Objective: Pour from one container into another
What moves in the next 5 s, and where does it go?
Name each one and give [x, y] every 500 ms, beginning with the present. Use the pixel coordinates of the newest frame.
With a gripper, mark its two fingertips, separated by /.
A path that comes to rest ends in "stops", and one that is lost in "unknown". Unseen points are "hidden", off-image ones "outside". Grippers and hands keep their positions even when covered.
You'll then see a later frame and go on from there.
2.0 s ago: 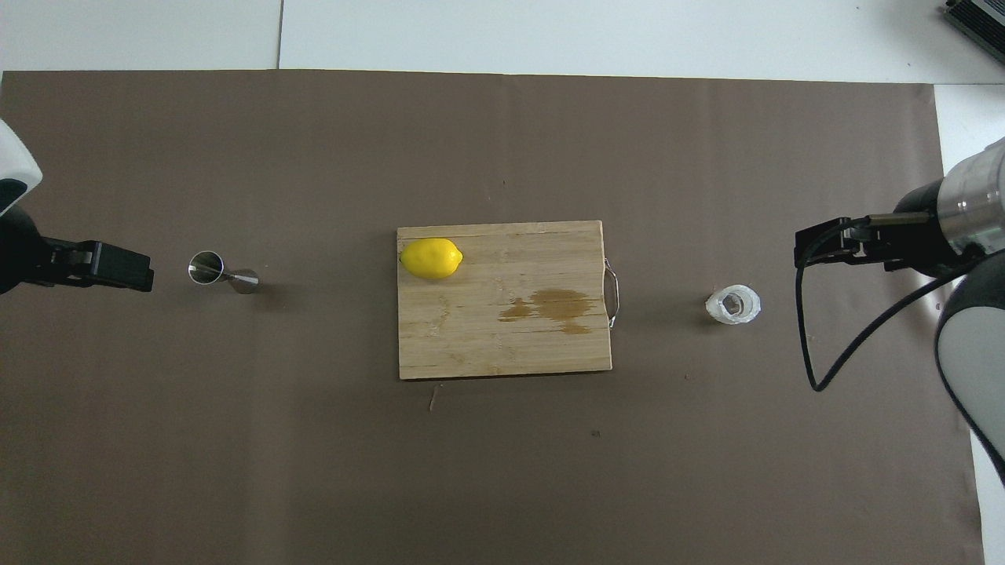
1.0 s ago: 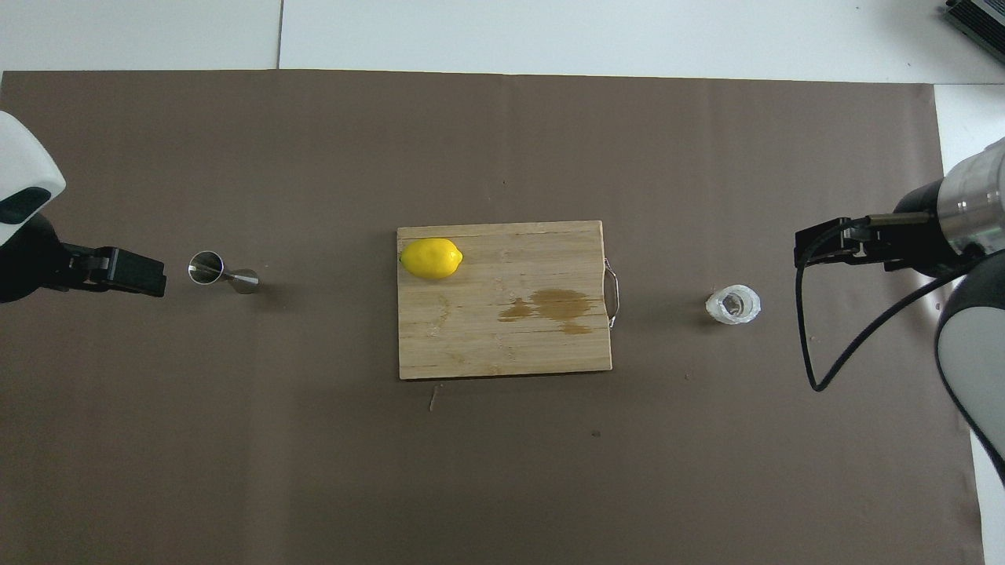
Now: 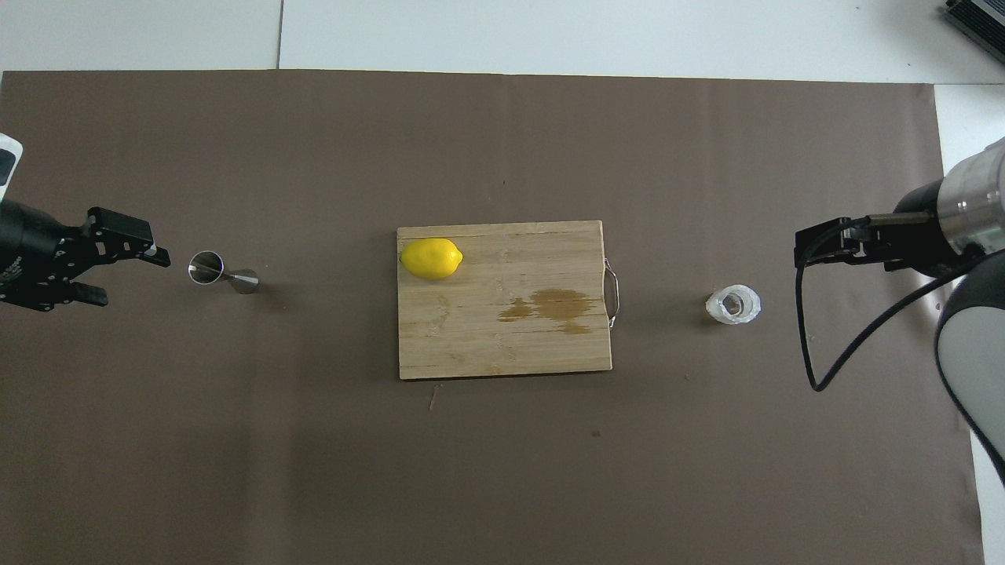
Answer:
steel jigger: [221, 273] [221, 273] [221, 273] [221, 273] [221, 273] [221, 273] [221, 273] [222, 272] [233, 255] [365, 257] [499, 268]
robot's left gripper: [167, 245]/[139, 304] [166, 242]/[190, 301] [176, 252]/[213, 297] [171, 250]/[211, 294] [177, 247]/[221, 288] [180, 248]/[224, 288] [192, 251]/[225, 281] [200, 254]/[223, 276] [226, 224]/[246, 251] [377, 233]/[390, 268] [509, 245]/[520, 281]

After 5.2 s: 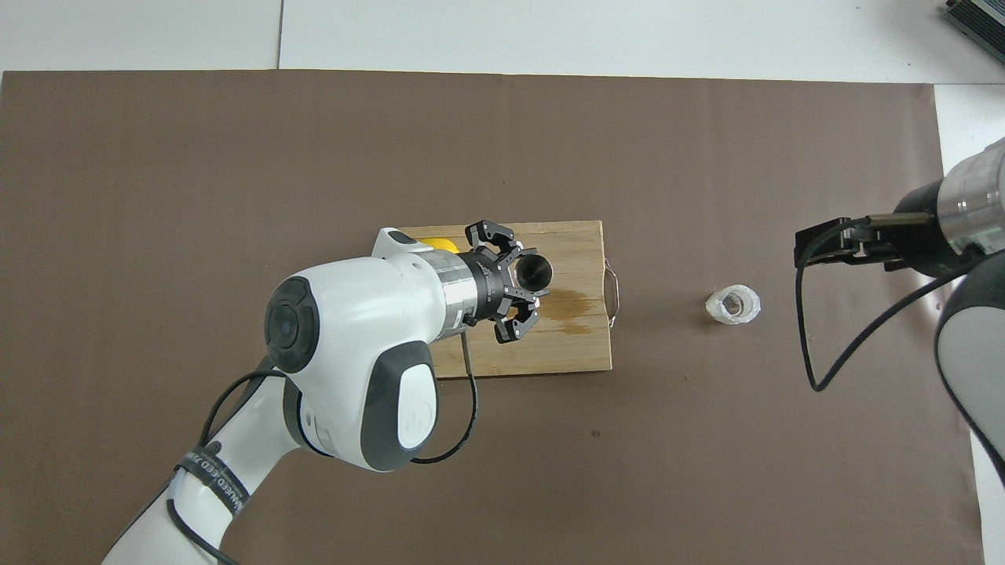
steel jigger: [534, 273] [570, 287] stops
robot's left gripper: [529, 251]/[540, 286] [567, 268]/[577, 301] [565, 274]/[575, 306] [562, 274]/[573, 312] [560, 268]/[563, 331] [520, 252]/[504, 320] [451, 236]/[406, 290] [336, 213]/[274, 252] [252, 209]/[178, 237] [206, 229]/[126, 236] [178, 232]/[94, 228]

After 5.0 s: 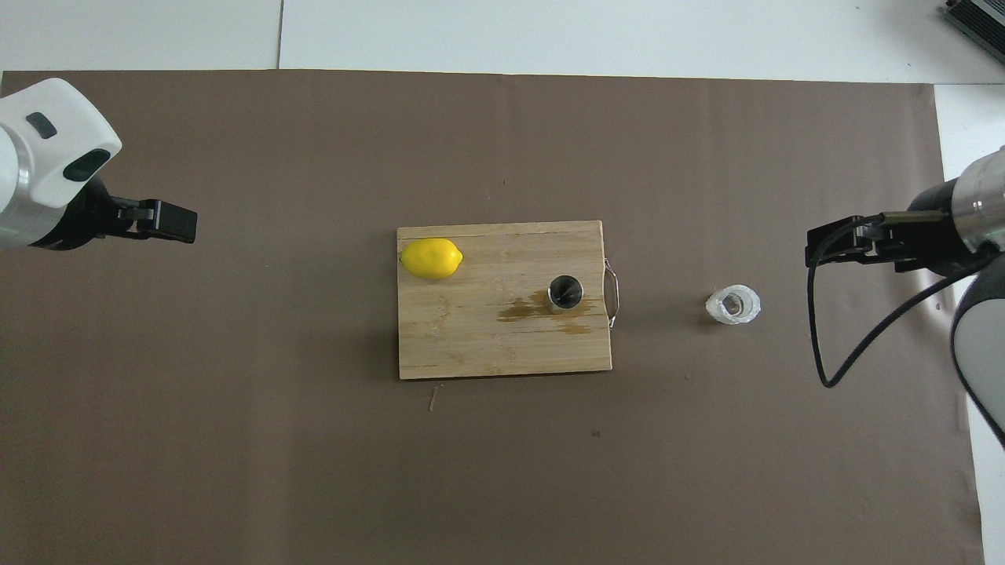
robot's left gripper: [175, 232]/[91, 228] [165, 231]/[79, 226] [145, 215]/[54, 210] [140, 221]/[47, 215] [125, 246]/[30, 242] [120, 253]/[23, 254] [120, 254]/[23, 255] [98, 274]/[2, 267] stops
robot's right gripper: [898, 261]/[815, 256] [887, 262]/[807, 261] [855, 293]/[792, 326] [843, 302]/[808, 357] [797, 289]/[785, 350] [764, 277]/[764, 335] [749, 270]/[748, 325] [740, 277]/[739, 331] [729, 280]/[727, 332] [722, 292]/[721, 320] [716, 287]/[715, 315]

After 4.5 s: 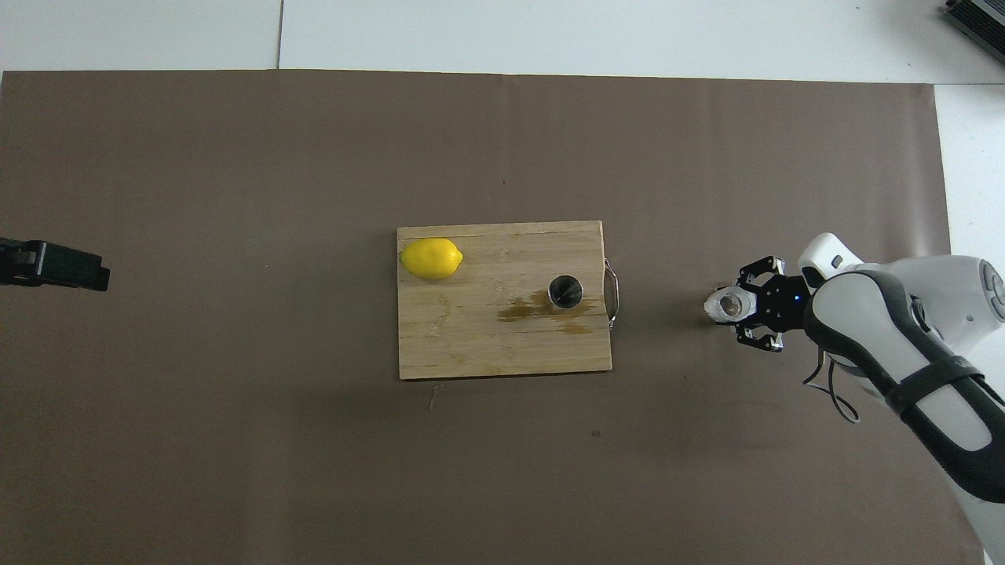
small clear glass: [730, 304] [723, 295] [720, 287] [718, 282] [697, 275] [650, 270] [603, 273] hidden [617, 262] [611, 268] [610, 269]
robot's right gripper: [722, 292]/[721, 320] [715, 285]/[714, 314] [711, 274]/[708, 303] [715, 271]/[711, 301] [708, 261]/[704, 293] [664, 255]/[659, 289] [618, 250]/[620, 285] [604, 248]/[610, 282] [601, 250]/[612, 281] [599, 255]/[613, 285] [603, 256]/[620, 284]

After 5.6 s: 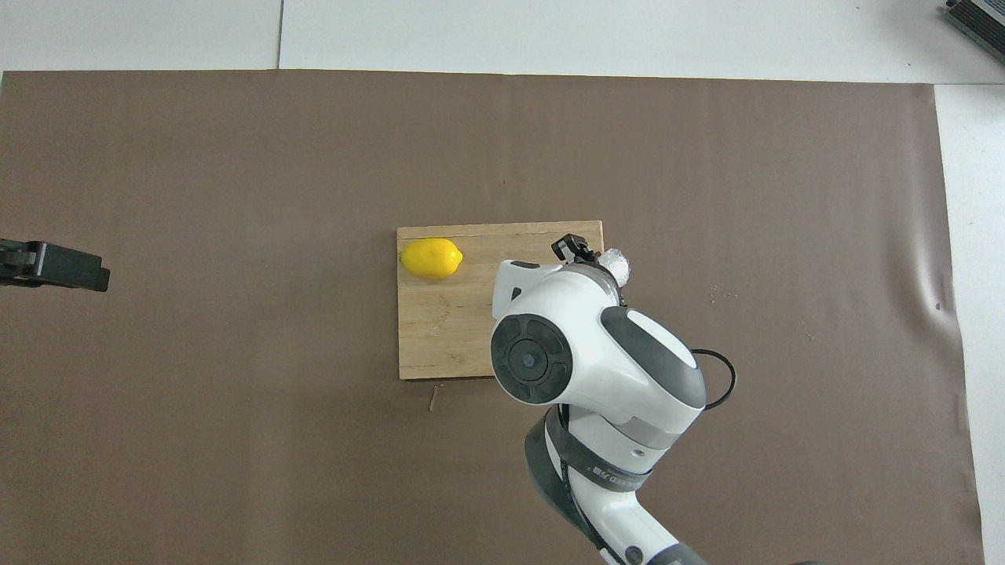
small clear glass: [611, 268] [611, 271] [615, 274] [611, 277] [609, 273] [612, 268] [619, 268] hidden [681, 256] [733, 265] [749, 287]
robot's right gripper: [598, 257]/[616, 285] [599, 256]/[618, 284] [600, 262]/[620, 289] [596, 264]/[616, 291] [596, 263]/[616, 290] [599, 253]/[618, 281] [605, 255]/[620, 285] [631, 248]/[640, 280] [686, 241]/[685, 275] [733, 254]/[728, 285] [753, 275]/[750, 304]

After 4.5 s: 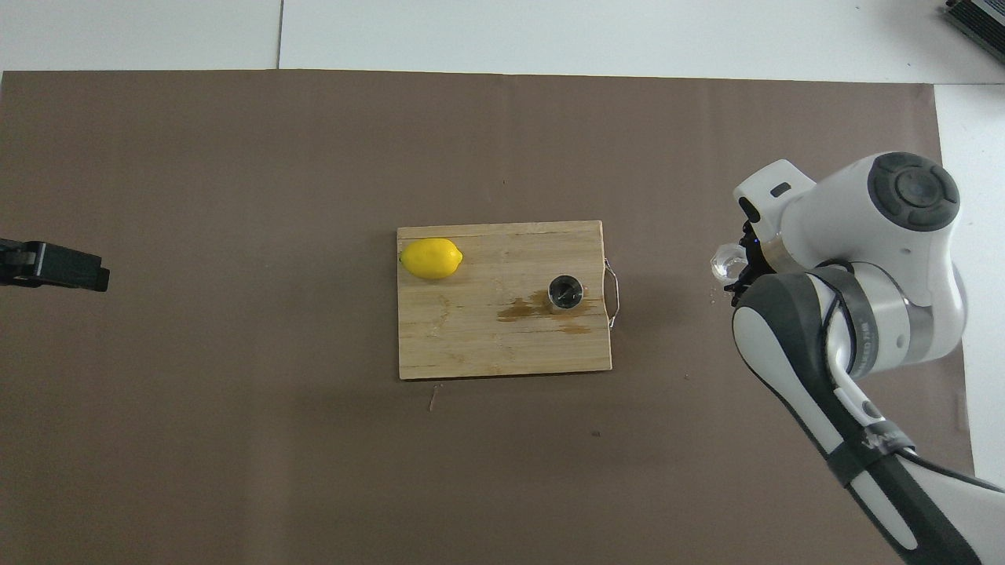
small clear glass: [732, 264] [748, 285] [748, 302] [744, 311] stops
robot's right gripper: [730, 253]/[726, 285] [754, 273]/[750, 302] [746, 289]/[744, 317] [739, 299]/[738, 327] [736, 303]/[735, 331] [741, 288]/[737, 341] [753, 273]/[742, 326] [772, 253]/[744, 302] [789, 229]/[742, 269] [816, 238]/[750, 253] [890, 237]/[807, 240]

